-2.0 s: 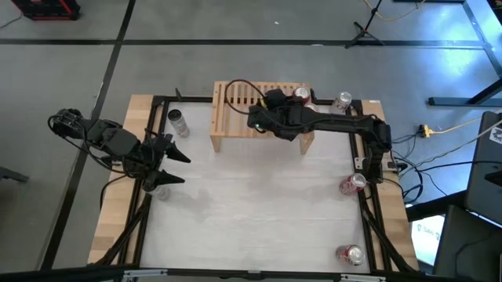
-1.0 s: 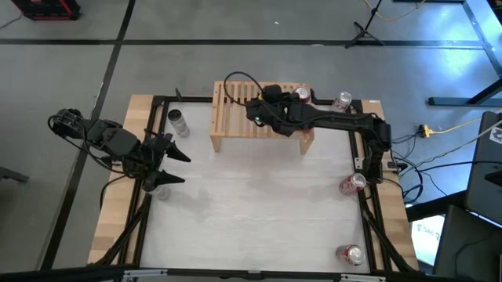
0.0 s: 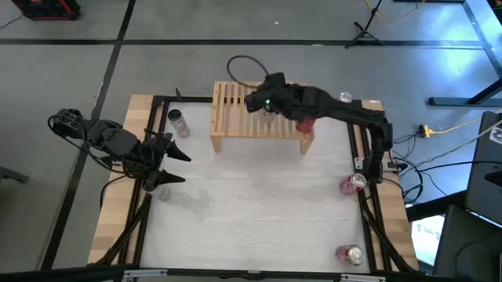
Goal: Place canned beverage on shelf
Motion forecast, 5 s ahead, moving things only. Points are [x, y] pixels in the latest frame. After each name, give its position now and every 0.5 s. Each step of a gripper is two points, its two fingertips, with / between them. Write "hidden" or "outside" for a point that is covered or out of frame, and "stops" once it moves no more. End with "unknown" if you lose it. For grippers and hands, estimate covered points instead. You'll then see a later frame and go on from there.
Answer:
silver soda can: [267, 113] [266, 112] [266, 113] [267, 112] [271, 109] [275, 107] stops
robot's left gripper: [192, 161]/[186, 180] [192, 161]/[186, 180] [192, 161]/[186, 180] [192, 161]/[186, 180] [192, 161]/[186, 180] [192, 161]/[186, 180] [192, 161]/[186, 180] [192, 161]/[186, 180] [191, 160]/[185, 179] [191, 155]/[186, 174] [193, 140]/[193, 157]
robot's right gripper: [254, 92]/[272, 88] [256, 98]/[273, 95] [257, 103]/[273, 99] [259, 106]/[274, 102] [265, 98]/[278, 95] [269, 100]/[283, 96] [268, 99]/[284, 96] [269, 98]/[285, 94] [279, 88]/[296, 84] [310, 74]/[327, 73] [335, 82]/[351, 79]

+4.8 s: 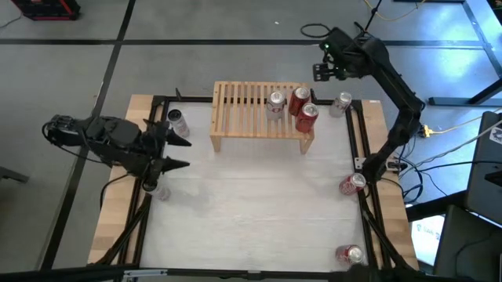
robot's left gripper: [193, 145]/[191, 164] [193, 133]/[195, 150] [193, 127]/[196, 143] [193, 127]/[196, 142] [192, 126]/[196, 141] stops
robot's right gripper: [326, 75]/[343, 73] [337, 90]/[353, 88] [337, 95]/[350, 93] [336, 97]/[348, 94] [334, 98]/[348, 95] [335, 100]/[348, 96] [335, 101]/[347, 97] [331, 105]/[343, 101] [331, 107]/[343, 103] [335, 101]/[348, 97] [336, 99]/[349, 96]

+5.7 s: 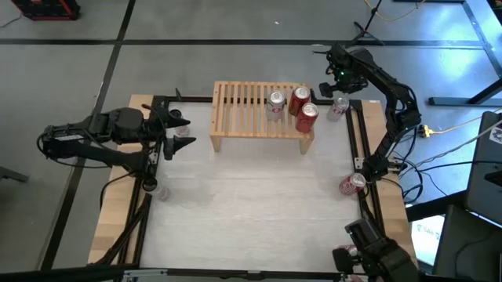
silver soda can: [337, 110] [337, 110] [337, 111] [333, 114] [335, 114] [336, 115] [336, 112] [338, 119] [328, 129] [322, 142] [317, 158]
red soda can: [307, 118] [307, 118] [307, 118] [307, 118] [307, 118] [307, 118] [307, 118] [307, 118] [304, 118] [299, 122] [297, 123]
robot's right gripper: [331, 98]/[348, 94] [332, 101]/[346, 97] [332, 106]/[346, 100] [329, 110]/[343, 105] [330, 113]/[344, 108] [332, 113]/[344, 109] [334, 110]/[346, 107] [336, 116]/[349, 112] [326, 127]/[339, 123] [321, 139]/[333, 134] [317, 150]/[329, 145]

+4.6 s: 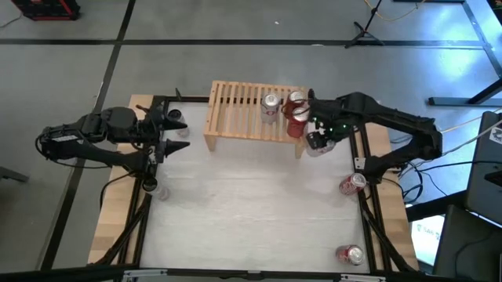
silver soda can: [321, 145] [316, 162] [300, 178] [258, 189] [264, 190] [266, 192] [266, 195] stops
robot's left gripper: [189, 127]/[191, 143] [188, 128]/[190, 145] [189, 134]/[189, 150] [190, 149]/[186, 166] [190, 150]/[186, 168] [190, 150]/[187, 168] [191, 151]/[188, 169] [193, 154]/[189, 172] [194, 154]/[190, 172] [203, 161]/[201, 180] [203, 162]/[202, 179]
robot's right gripper: [319, 144]/[331, 139] [317, 156]/[329, 150] [304, 178]/[315, 172] [263, 189]/[271, 181] [262, 191]/[272, 182] [265, 196]/[274, 187] [260, 199]/[273, 186] [257, 198]/[270, 186] [251, 206]/[264, 191] [256, 227]/[269, 210] [263, 229]/[277, 216]

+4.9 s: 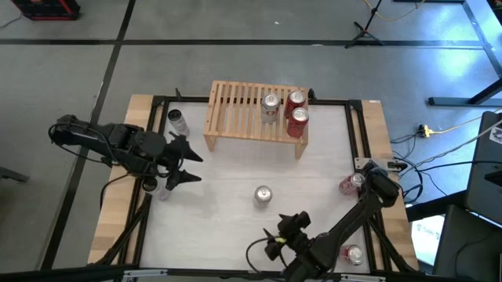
silver soda can: [263, 197] [263, 197] [263, 197] [263, 197] [262, 196] [262, 196] [259, 191] [251, 179] [256, 152] [267, 128] [270, 124]
robot's left gripper: [203, 162]/[202, 179] [203, 163]/[202, 179] [202, 164]/[202, 180] [202, 164]/[201, 181] [202, 164]/[202, 180] [213, 172]/[212, 189] [214, 175]/[213, 192] [194, 163]/[189, 182] [179, 146]/[173, 165] stops
robot's right gripper: [265, 228]/[279, 215] [260, 227]/[274, 213] [255, 228]/[269, 214] [259, 217]/[273, 204] [256, 207]/[270, 195] [254, 201]/[268, 189] [254, 199]/[266, 189] [242, 193]/[254, 184] [251, 149]/[266, 143] [259, 128]/[274, 126] [264, 121]/[279, 121]

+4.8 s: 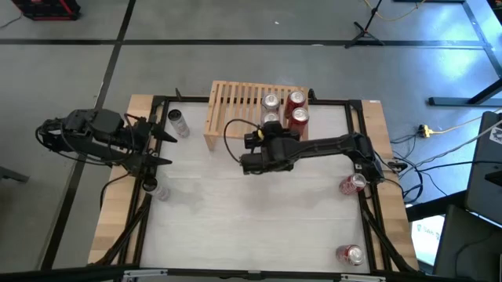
robot's right gripper: [262, 124]/[277, 123] [263, 121]/[280, 120] [262, 119]/[282, 118] [258, 121]/[278, 115] [261, 168]/[278, 157] [280, 226]/[298, 216] [307, 266]/[330, 261] [329, 267]/[352, 264] [339, 252]/[360, 248] [346, 256]/[368, 252] [343, 258]/[364, 253]

